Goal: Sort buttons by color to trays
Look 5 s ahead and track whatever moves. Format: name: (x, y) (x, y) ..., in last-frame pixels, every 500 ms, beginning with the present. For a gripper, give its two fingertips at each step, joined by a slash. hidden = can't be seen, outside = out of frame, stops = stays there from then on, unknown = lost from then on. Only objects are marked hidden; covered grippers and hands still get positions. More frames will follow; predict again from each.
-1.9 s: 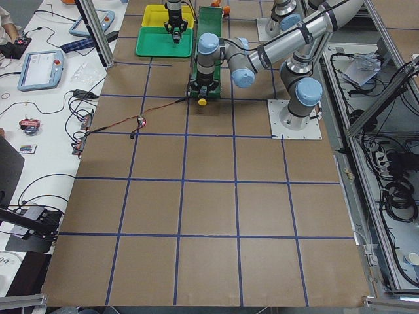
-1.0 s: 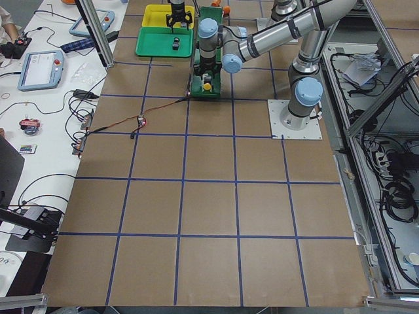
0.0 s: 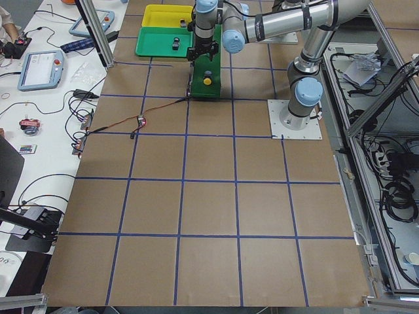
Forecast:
yellow push button: (208, 78) (208, 75) (208, 72) (208, 70) (208, 67) (208, 65) (209, 62) (209, 60) (209, 58) (209, 55) (209, 53)
green push button: hidden (210, 48) (211, 46) (211, 44) hidden hidden hidden (183, 34) (183, 39) stops
robot's left gripper: (193, 66)/(209, 60) (184, 67)/(195, 55) (188, 62)/(193, 48) (190, 56)/(193, 43) stops
robot's right gripper: (200, 32)/(214, 30) (203, 38)/(217, 36) (203, 43)/(217, 40) (206, 45)/(217, 42) (202, 39)/(208, 38) (190, 30)/(196, 29) (181, 35)/(187, 34) (179, 35)/(188, 34) (177, 30)/(191, 28) (193, 27)/(207, 25) (201, 34)/(215, 31)

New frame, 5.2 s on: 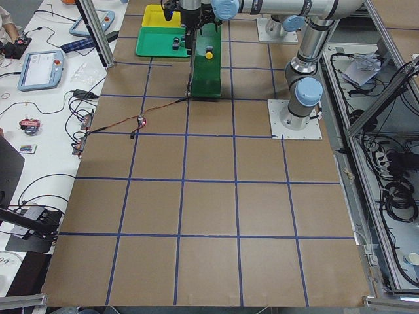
yellow push button: (209, 52) (209, 50) (209, 48) (209, 46) (209, 44) hidden hidden hidden (175, 18) stops
robot's right gripper: (202, 36)/(216, 33) (203, 42)/(217, 39) (204, 46)/(217, 43) (207, 47)/(214, 45) (199, 39)/(206, 38) (186, 21)/(192, 20) (175, 15)/(180, 13) (168, 16)/(173, 14) (166, 10)/(175, 5) outside outside

